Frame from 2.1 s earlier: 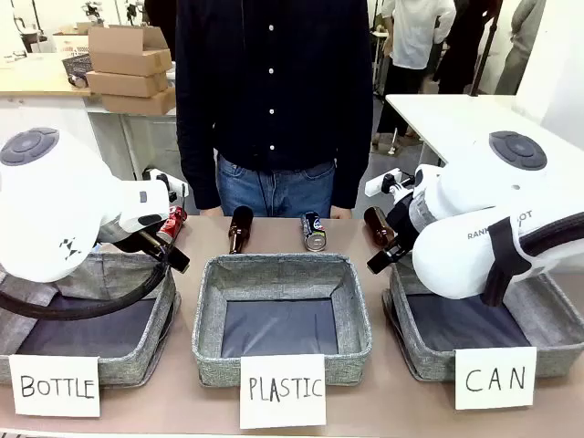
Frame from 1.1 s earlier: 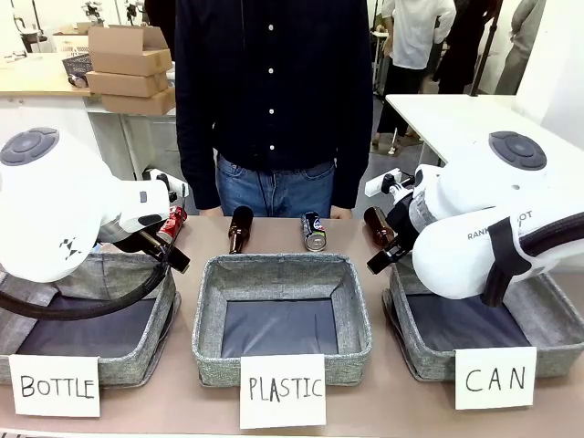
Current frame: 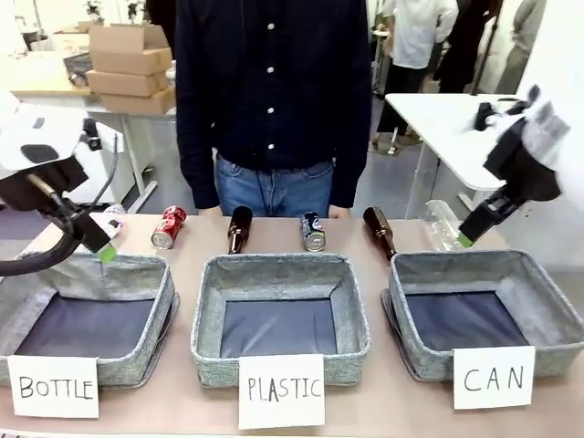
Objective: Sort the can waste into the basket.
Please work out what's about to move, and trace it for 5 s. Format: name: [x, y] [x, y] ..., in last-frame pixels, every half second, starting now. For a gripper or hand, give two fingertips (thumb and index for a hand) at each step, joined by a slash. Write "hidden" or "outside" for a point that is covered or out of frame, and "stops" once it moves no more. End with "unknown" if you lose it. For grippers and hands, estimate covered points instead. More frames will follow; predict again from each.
hand on the left: [220, 222]/[213, 230] [220, 222]/[213, 230] [219, 222]/[212, 230] [219, 222]/[212, 230] [220, 222]/[212, 230] [219, 221]/[212, 229] [218, 220]/[211, 228] [218, 220]/[211, 228] [219, 220]/[212, 228] [247, 97]/[251, 109] [246, 13]/[243, 16]
hand on the right: [330, 220]/[337, 229] [330, 219]/[337, 228] [342, 197]/[347, 211] [361, 214]/[380, 221] [368, 232]/[398, 235] [343, 162]/[366, 164] [301, 46]/[313, 47] [284, 0]/[292, 0] [284, 0]/[292, 0] [284, 0]/[292, 0] [279, 0]/[286, 0]
robot's left gripper: [109, 256]/[78, 231] [130, 239]/[114, 223] [22, 172]/[54, 192] [20, 162]/[51, 190] [6, 157]/[43, 186] [34, 163]/[55, 189] [162, 171]/[135, 174] [170, 188]/[141, 189] [75, 155]/[75, 159] outside outside
robot's right gripper: [502, 214]/[464, 239] [480, 214]/[449, 220] [492, 174]/[493, 138] [490, 175]/[486, 138] [497, 170]/[499, 129] stops

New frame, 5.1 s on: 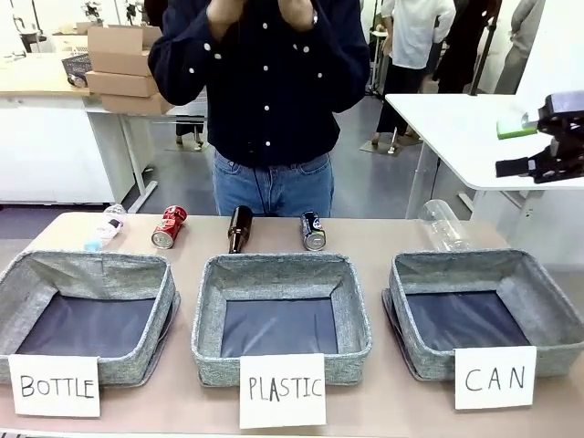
brown glass bottle: hidden [151, 20] [94, 318] [95, 320] stops
large clear plastic bottle: [446, 229] [446, 229] [446, 229] [446, 229] [446, 229] [446, 229] [446, 229] [446, 229] [429, 225] [349, 105] hidden
hand on the left: [244, 0]/[238, 0] [152, 23]/[119, 5] [109, 326]/[66, 322] [180, 173]/[170, 190] [192, 192]/[183, 205] [204, 211]/[196, 221] [212, 219]/[204, 228] [222, 219]/[214, 228] stops
hand on the right: [278, 0]/[285, 0] [320, 208]/[325, 215] [323, 211]/[327, 217] [321, 214]/[326, 222] [319, 214]/[324, 221] [317, 213]/[323, 219] [317, 214]/[323, 221] [381, 199]/[397, 204] [403, 204]/[435, 206] [325, 90]/[352, 97] [290, 3]/[307, 7]
robot's left gripper: outside outside outside outside outside [103, 118]/[72, 132] [165, 177]/[132, 185] [158, 170]/[123, 176] [182, 218]/[149, 217] [186, 224]/[155, 224] [174, 232]/[167, 232]

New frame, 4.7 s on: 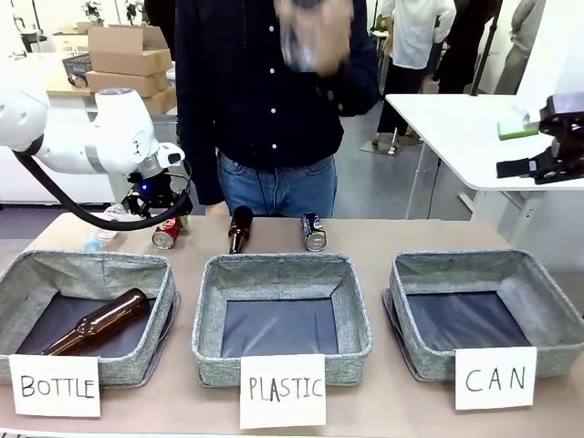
large clear plastic bottle: [303, 27] hidden [263, 258] [275, 324] [278, 320] stops
crushed red can: [170, 227] [164, 228] [165, 227] [154, 196] [108, 235] [121, 214] [357, 239] [421, 265] [453, 275] [477, 310] [485, 312]
hand on the left: [228, 218]/[220, 227] [224, 219]/[216, 228] [221, 215]/[213, 225] [217, 214]/[210, 223] [215, 219]/[207, 228] [206, 219]/[198, 228] [208, 220]/[200, 229] [222, 210]/[214, 216] [248, 217]/[223, 234] [257, 175]/[243, 183] [279, 0]/[269, 0]
hand on the right: [281, 7]/[301, 18] [297, 0]/[311, 0] [272, 226]/[290, 254] [278, 286]/[290, 320] [318, 180]/[311, 184] [317, 213]/[322, 219] outside outside outside outside [328, 217]/[333, 224]
robot's left gripper: [180, 229]/[161, 229] [177, 233]/[165, 232] [179, 231]/[164, 231] [170, 199]/[153, 201] [129, 237]/[116, 236] [144, 219]/[131, 218] [357, 250]/[347, 235] [476, 289]/[465, 271] [472, 297]/[450, 264] [475, 284]/[452, 253] [428, 256]/[402, 231]
robot's right gripper: [496, 171]/[498, 131] [496, 171]/[498, 131] [496, 171]/[498, 131] [496, 171]/[498, 131] [497, 171]/[498, 131] [508, 163]/[507, 126] outside outside outside stops

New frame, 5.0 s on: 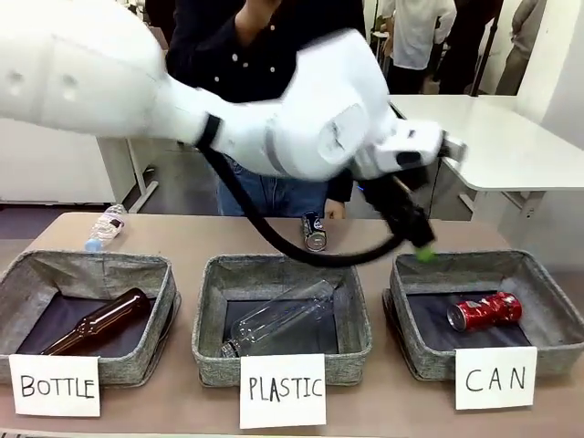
brown glass bottle: hidden hidden hidden [252, 9] [162, 171] [70, 298] [57, 322] stops
hand on the left: [279, 0]/[269, 0] [273, 0]/[262, 0] [267, 0]/[254, 0] [265, 0]/[246, 3] [189, 166]/[150, 164] [88, 295]/[46, 296] [128, 214]/[106, 216] [196, 213]/[186, 221] [210, 219]/[201, 228] [210, 218]/[202, 227] [167, 208]/[149, 214]
hand on the right: [328, 217]/[333, 224] [327, 218]/[332, 225] [326, 218]/[331, 225] [325, 217]/[331, 224] [325, 216]/[331, 223] [327, 212]/[330, 218] [321, 213]/[326, 219] [310, 213]/[315, 220] outside outside outside
robot's left gripper: [428, 256]/[402, 231] [280, 186]/[247, 185] [119, 115]/[104, 156] [99, 101]/[97, 148] [105, 101]/[99, 147] stops
robot's right gripper: outside outside [472, 167]/[474, 126] [465, 172]/[462, 132] [466, 173]/[464, 133] [466, 175]/[460, 137] [412, 183]/[368, 182] [404, 192]/[361, 191] [334, 197]/[298, 188] [327, 221]/[291, 218] [324, 242]/[291, 239]

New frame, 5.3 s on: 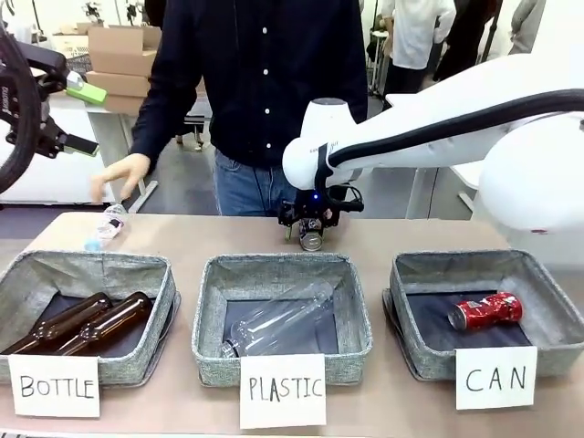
crushed red can: [485, 312] [485, 312] [485, 312] [485, 312] [485, 312] [484, 315] [482, 324] stops
dark blue can: [310, 232] [307, 226] [312, 215] [388, 202] [470, 235] [468, 268] [437, 320] stops
small plastic bottle with blue cap: [106, 228] [135, 181] [206, 62] hidden hidden [239, 127] [232, 327] stops
hand on the left: [123, 198]/[96, 202] [154, 184]/[119, 176] [228, 76]/[187, 60] [233, 0]/[215, 0] [250, 21]/[220, 15] [264, 122]/[219, 119] [253, 295]/[223, 319] [242, 171]/[243, 183] [230, 187]/[228, 198] [218, 203]/[213, 213] [206, 219]/[198, 228]
hand on the right: outside [332, 216]/[338, 220] [328, 216]/[335, 222] [327, 217]/[333, 223] [327, 217]/[333, 223] [330, 217]/[336, 222] [333, 216]/[339, 220] [326, 216]/[332, 222] [323, 216]/[329, 221] [320, 216]/[326, 219] [317, 215]/[323, 218]
robot's right gripper: [309, 240]/[300, 239] [307, 239]/[300, 239] [315, 226]/[300, 226] [391, 197]/[375, 199] [489, 257]/[474, 260] [492, 257]/[471, 261] [498, 247]/[463, 252] [457, 202]/[431, 177] [448, 164]/[441, 119] [446, 172]/[434, 132] [448, 172]/[435, 132]

